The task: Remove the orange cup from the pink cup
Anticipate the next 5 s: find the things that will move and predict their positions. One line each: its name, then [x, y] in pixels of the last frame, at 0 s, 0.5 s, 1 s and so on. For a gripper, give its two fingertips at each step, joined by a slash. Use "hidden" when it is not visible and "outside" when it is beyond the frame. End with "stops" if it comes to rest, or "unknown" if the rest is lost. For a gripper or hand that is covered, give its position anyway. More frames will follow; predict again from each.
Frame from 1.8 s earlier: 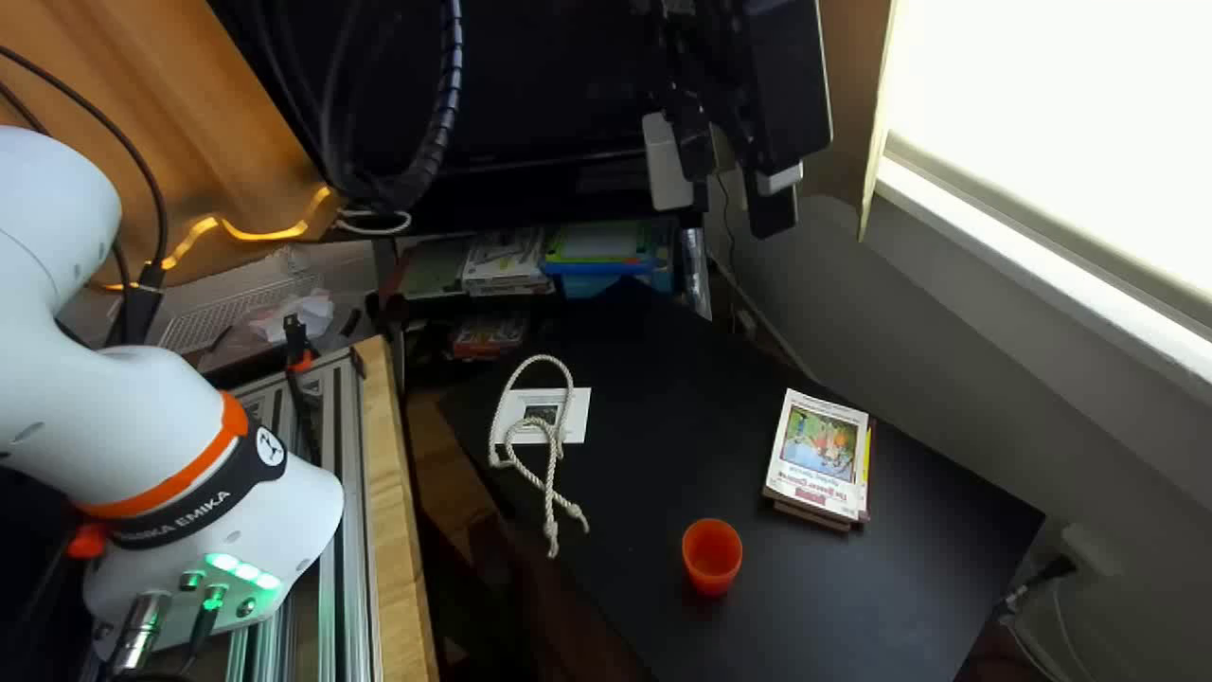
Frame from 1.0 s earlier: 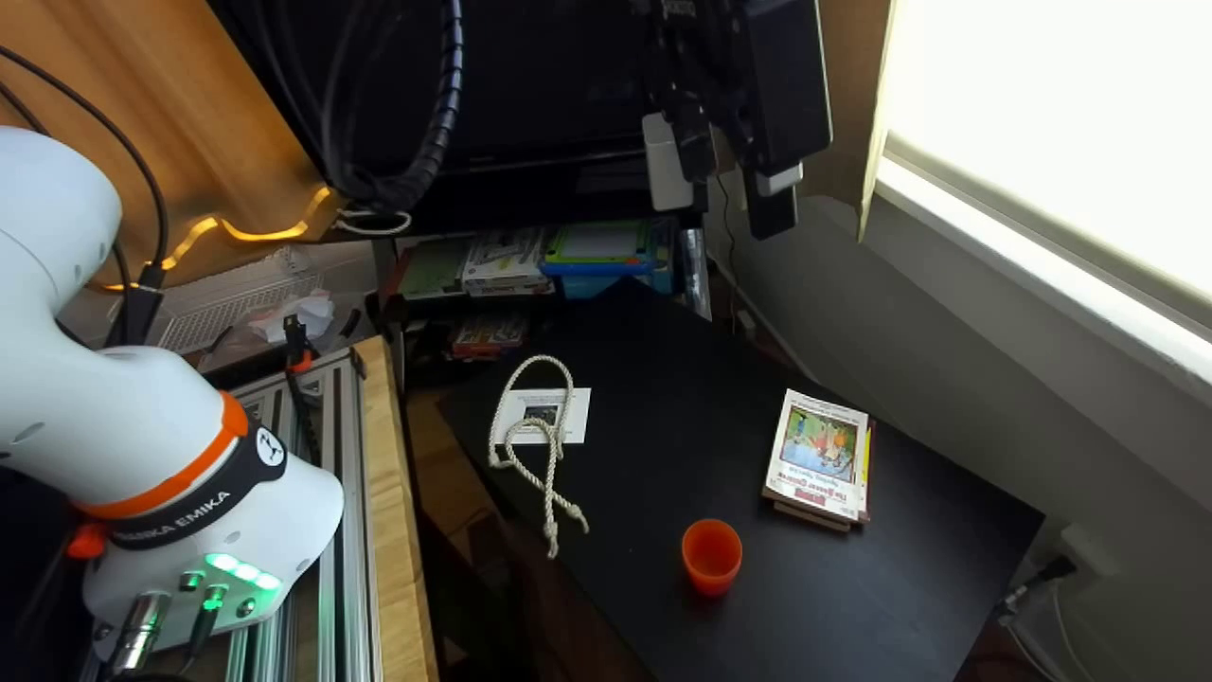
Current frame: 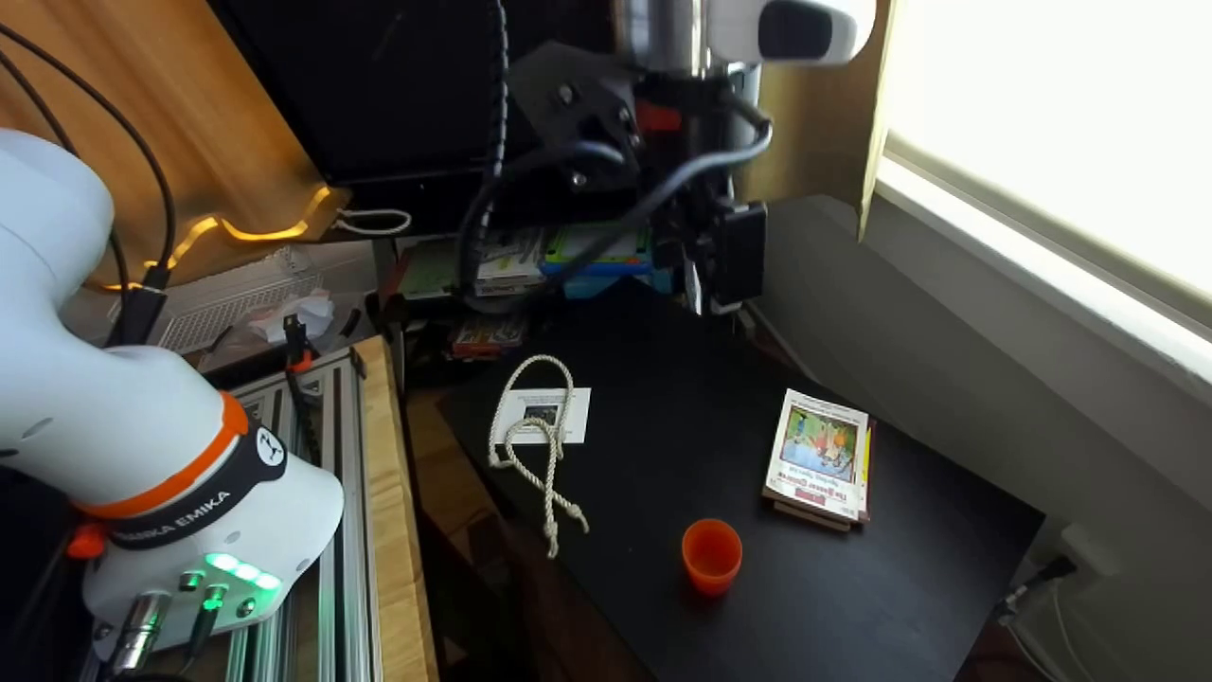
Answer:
gripper: [719, 330]/[670, 271] [700, 415]/[665, 357] [716, 474]/[683, 415] [717, 480]/[684, 420] [707, 505]/[678, 448] [709, 518]/[681, 462] [711, 526]/[684, 470] [711, 532]/[684, 477] [704, 543]/[681, 496] [699, 546]/[685, 516] [696, 550]/[689, 535]

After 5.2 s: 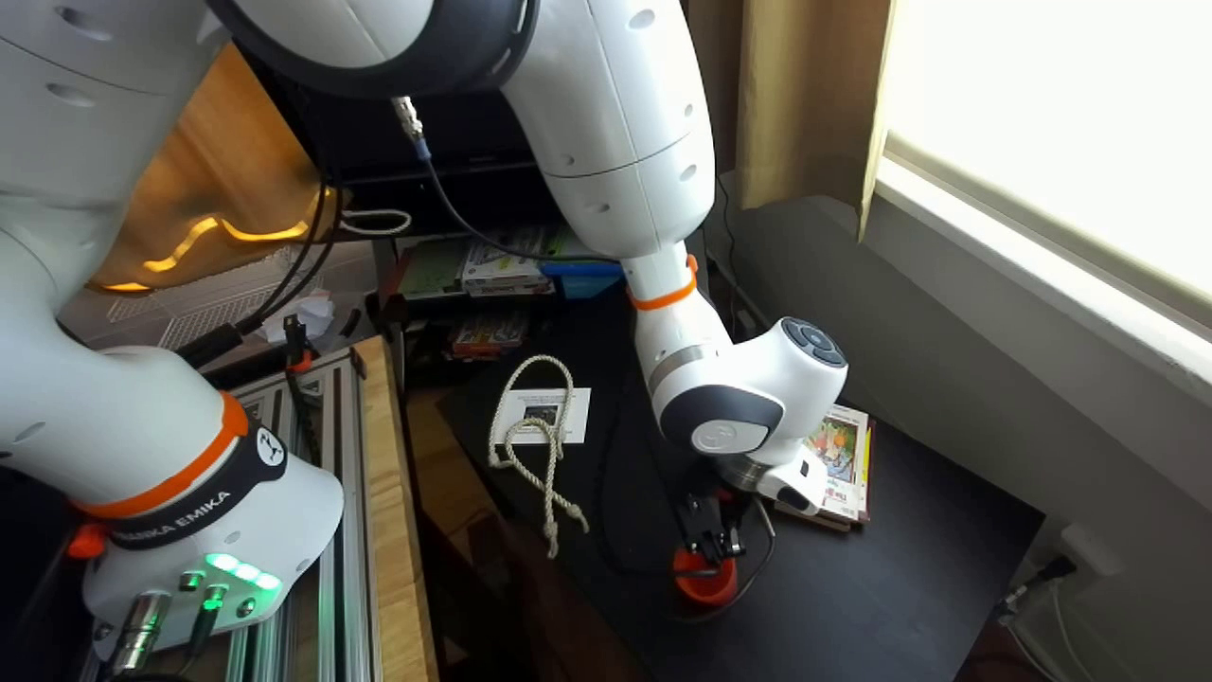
orange cup: [705, 570] [712, 566] [722, 550] [727, 534] [721, 501] [702, 474] [696, 468] [709, 480] [716, 481] stops
pink cup: [706, 574] [714, 570] [724, 561] [731, 558] stops
gripper: [693, 547]/[692, 544] [698, 547]/[697, 544] [711, 524]/[710, 520] [723, 511]/[722, 508] [712, 484]/[711, 481] [691, 453]/[690, 450] [681, 450]/[680, 448] [702, 465]/[701, 462] [710, 464]/[709, 462] [727, 467]/[714, 435] [761, 452]/[735, 399]

